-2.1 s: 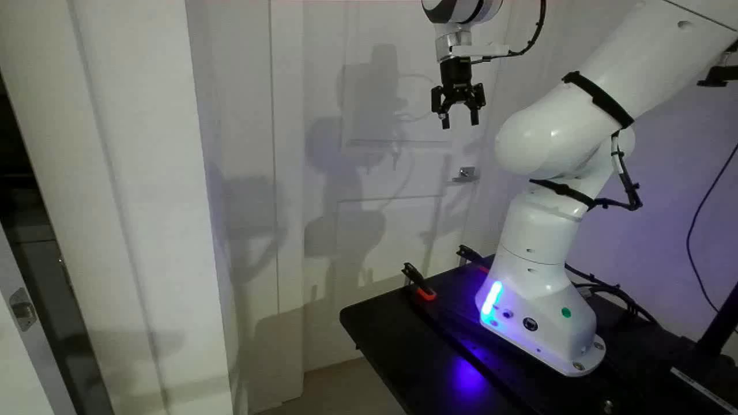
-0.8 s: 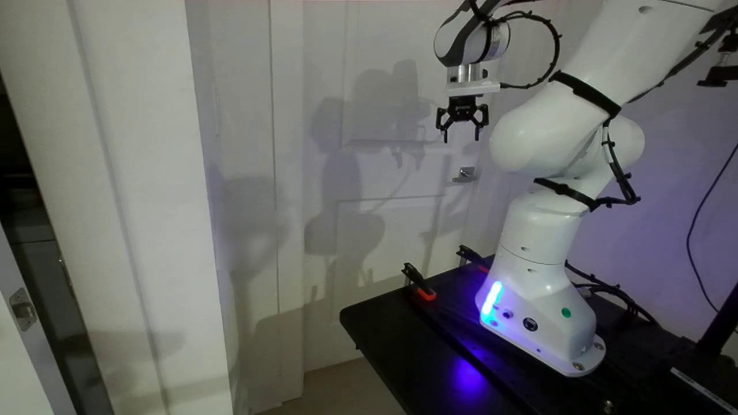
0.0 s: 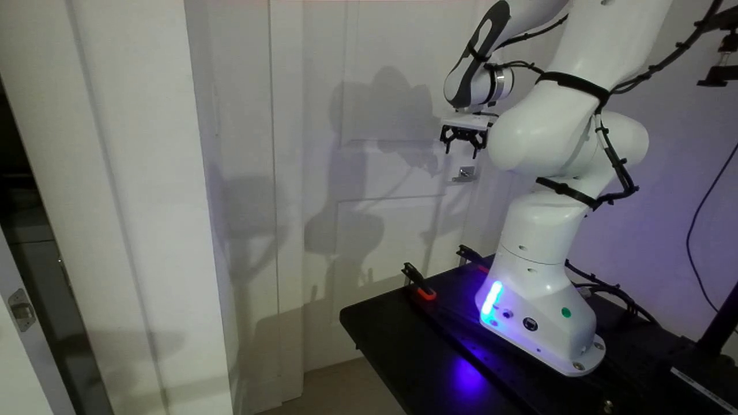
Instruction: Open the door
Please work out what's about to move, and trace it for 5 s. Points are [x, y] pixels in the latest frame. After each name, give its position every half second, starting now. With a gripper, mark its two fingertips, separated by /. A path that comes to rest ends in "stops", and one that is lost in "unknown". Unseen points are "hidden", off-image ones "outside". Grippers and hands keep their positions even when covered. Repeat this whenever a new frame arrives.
gripper: [473, 158]/[448, 153] [478, 163]/[455, 157] [478, 170]/[457, 163] [476, 180]/[455, 172] [476, 187]/[456, 179] [468, 187]/[457, 182] [463, 187]/[462, 187] [464, 189]/[464, 189] stops

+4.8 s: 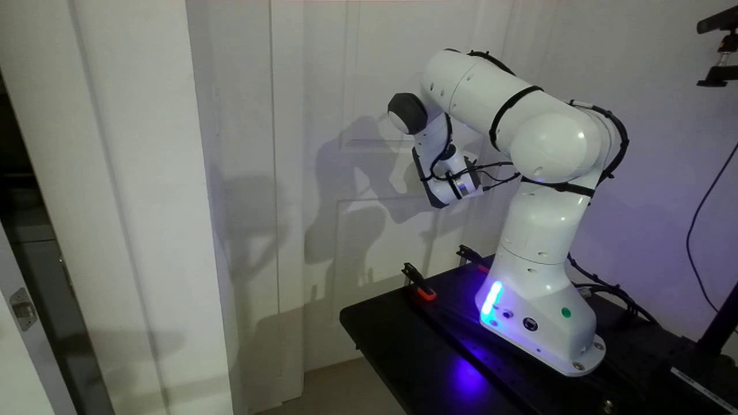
white panelled door: [394, 159] [393, 159] [391, 158] [390, 158] [389, 158] [386, 157] [380, 155] stops
gripper: [469, 191]/[469, 191] [469, 190]/[469, 190] [466, 187]/[466, 187] [464, 186]/[464, 186] [463, 185]/[463, 185] [455, 187]/[455, 187] [439, 190]/[439, 190] [443, 188]/[443, 188] [455, 173]/[448, 173] [467, 148]/[447, 150] [481, 117]/[455, 120]

